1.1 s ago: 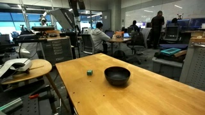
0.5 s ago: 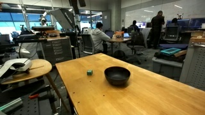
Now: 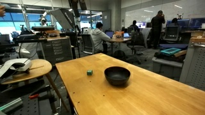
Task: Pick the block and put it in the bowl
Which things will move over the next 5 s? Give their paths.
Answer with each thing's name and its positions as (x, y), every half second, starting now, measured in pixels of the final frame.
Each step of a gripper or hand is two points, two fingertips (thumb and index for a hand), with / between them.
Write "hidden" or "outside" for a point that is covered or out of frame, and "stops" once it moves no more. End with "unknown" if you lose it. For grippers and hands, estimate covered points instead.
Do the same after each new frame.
human hand: (4, 12)/(5, 15) (3, 14)/(4, 19) (2, 19)/(3, 24) (4, 23)/(5, 28) (6, 28)/(8, 32) (9, 32)/(12, 35) (12, 37)/(14, 40) (13, 39)/(15, 42) (12, 39)/(15, 41) (12, 38)/(14, 41) (13, 36)/(16, 39)
gripper: (85, 10)/(79, 17) (89, 25)/(81, 30) (84, 42)/(76, 44) (84, 52)/(74, 53) (85, 61)/(74, 62) (87, 65)/(77, 66) (91, 67)/(81, 68) (95, 70)/(85, 71) (97, 71)/(87, 72) (95, 73)/(89, 73) (95, 73)/(90, 74)

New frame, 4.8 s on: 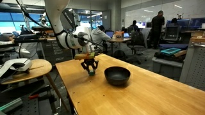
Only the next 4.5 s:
green block: (92, 73) (93, 73) (98, 67) (105, 60) (112, 65) (113, 71) (116, 76) (119, 80) stops
human hand: (12, 38)/(14, 41) (15, 33)/(17, 35) (17, 28)/(19, 31) (21, 32)/(23, 35) (24, 38)/(26, 40) (24, 41)/(26, 43) (23, 41)/(26, 42) (22, 34)/(26, 34) (14, 28)/(19, 29) outside
gripper: (94, 73)/(90, 73) (96, 73)/(91, 73) (101, 67)/(96, 67) (108, 60)/(103, 61) (115, 65)/(110, 66) (117, 74)/(111, 74) (118, 77)/(112, 75) (123, 73)/(112, 70) (118, 65)/(109, 61) (111, 58)/(105, 53)

